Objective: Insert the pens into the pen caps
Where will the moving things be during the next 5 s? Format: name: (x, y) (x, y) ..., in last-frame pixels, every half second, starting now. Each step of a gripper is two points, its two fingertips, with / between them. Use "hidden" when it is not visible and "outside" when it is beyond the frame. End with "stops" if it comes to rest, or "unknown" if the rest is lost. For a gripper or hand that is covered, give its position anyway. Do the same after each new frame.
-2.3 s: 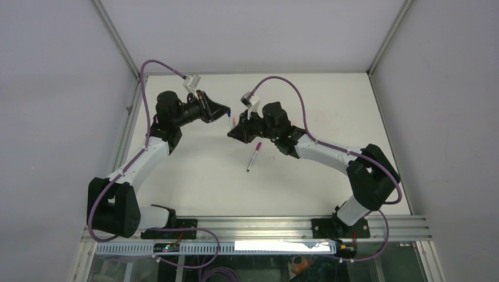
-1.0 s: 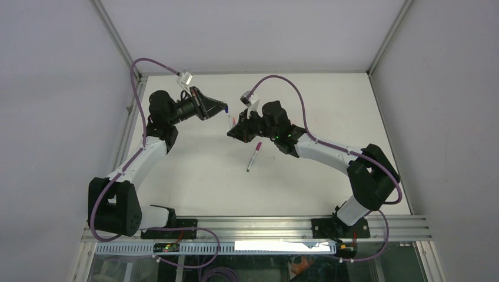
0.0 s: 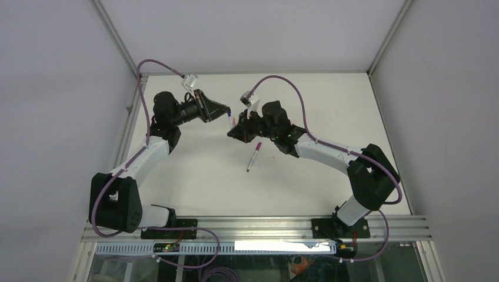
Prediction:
blue pen cap: (229, 112) (229, 115) (230, 119) (234, 127) (236, 130) (237, 133) (239, 133) (241, 122) (250, 77) (254, 94) (246, 110)
white pen with blue tip: (231, 127) (231, 130) (232, 132) (236, 139) (238, 141) (240, 143) (242, 144) (245, 134) (247, 90) (253, 108) (247, 124)
robot's left gripper: (229, 107)/(230, 108) (230, 112)/(231, 112) (229, 115)/(230, 116) (234, 125)/(235, 126) (236, 127)/(237, 128) (236, 130)/(237, 131) (239, 133)/(240, 134) (241, 138)/(242, 139) (248, 173)/(248, 174) (231, 141)/(237, 150) (239, 116)/(245, 129)
robot's right gripper: (229, 133)/(229, 133) (230, 136)/(230, 136) (230, 136)/(230, 136) (236, 144)/(236, 144) (238, 145)/(239, 145) (240, 146)/(240, 146) (243, 147)/(244, 147) (241, 139)/(241, 139) (242, 89)/(242, 89) (249, 111)/(249, 111) (240, 130)/(241, 130)

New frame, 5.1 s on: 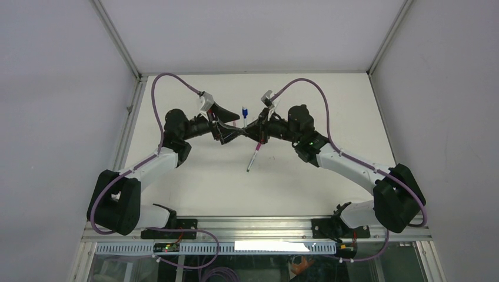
blue pen cap: (245, 112) (239, 122) (239, 123) (240, 124) (241, 126) (249, 119) (264, 102) hidden hidden (281, 144) (281, 144)
white pen with blue tip: (246, 125) (240, 135) (239, 136) (240, 137) (242, 139) (249, 132) (268, 127) (278, 150) (278, 153) stops
robot's left gripper: (239, 116)/(245, 129) (239, 110)/(244, 123) (242, 115)/(243, 119) (243, 118)/(244, 119) (244, 121)/(244, 122) (242, 117)/(247, 132) (226, 104)/(239, 115) (222, 116)/(233, 118) (219, 119)/(229, 121) (212, 124)/(224, 126) (210, 128)/(222, 130)
robot's right gripper: (240, 131)/(241, 130) (237, 139)/(237, 139) (236, 140)/(236, 140) (237, 141)/(237, 141) (240, 142)/(240, 142) (241, 134)/(241, 134) (266, 125)/(266, 125) (280, 156)/(280, 156) (275, 161)/(285, 161) (262, 117)/(274, 116) (247, 115)/(253, 114)

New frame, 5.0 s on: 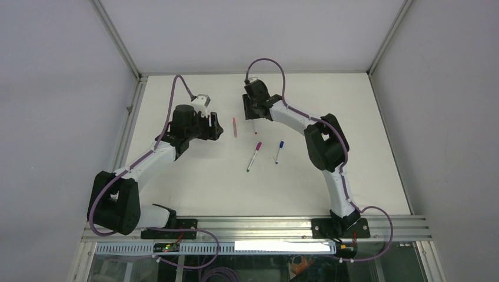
robot's left gripper: (210, 128)/(222, 130) (212, 129)/(224, 132) (212, 129)/(224, 132) (212, 131)/(224, 134) (216, 130)/(229, 133) (235, 127)/(244, 130) (248, 117)/(255, 120) (257, 119)/(258, 120) (257, 124)/(258, 124) stops
robot's right gripper: (247, 115)/(253, 114) (249, 116)/(254, 115) (251, 121)/(255, 120) (253, 121)/(253, 121) (259, 121)/(259, 121) (256, 106)/(256, 106) (251, 109)/(251, 109) (250, 109)/(250, 109) (252, 112)/(252, 112) stops

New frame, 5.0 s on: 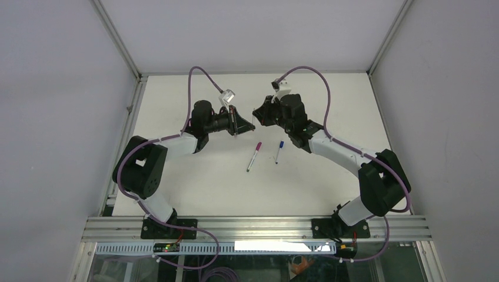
white pen with red tip: (253, 120) (252, 117) (250, 116) (241, 128) (236, 138) (236, 141) (237, 143) stops
robot's left gripper: (255, 126)/(255, 127) (254, 126)/(257, 127) (256, 125)/(256, 126) (244, 137)/(245, 138) (237, 148)/(238, 149) (239, 150)/(240, 151) (241, 151)/(241, 152) stops
robot's right gripper: (255, 111)/(255, 111) (254, 108)/(254, 108) (252, 109)/(252, 109) (286, 109)/(299, 109) (308, 129)/(317, 127) (335, 139)/(348, 140) (335, 147)/(348, 149) (333, 148)/(345, 150) (324, 145)/(335, 147) (322, 147)/(332, 148) (327, 148)/(329, 148)

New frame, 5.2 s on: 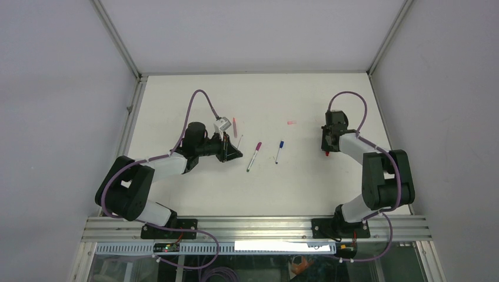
white pen with red tip: (239, 145) (239, 143) (240, 141) (241, 139) (242, 138) (244, 136) stops
red pen cap: (327, 152) (310, 145) (286, 134) (270, 126) (257, 121) (251, 117) (247, 118) stops
robot's left gripper: (242, 154)/(243, 154) (242, 153)/(243, 154) (245, 150)/(245, 151) (245, 148)/(246, 149) (247, 146)/(248, 146) stops
robot's right gripper: (327, 148)/(329, 148) (319, 144)/(320, 144) (286, 127)/(288, 127) (269, 120)/(270, 120) (257, 115)/(258, 114) (249, 109)/(251, 109) (246, 111)/(248, 110) stops

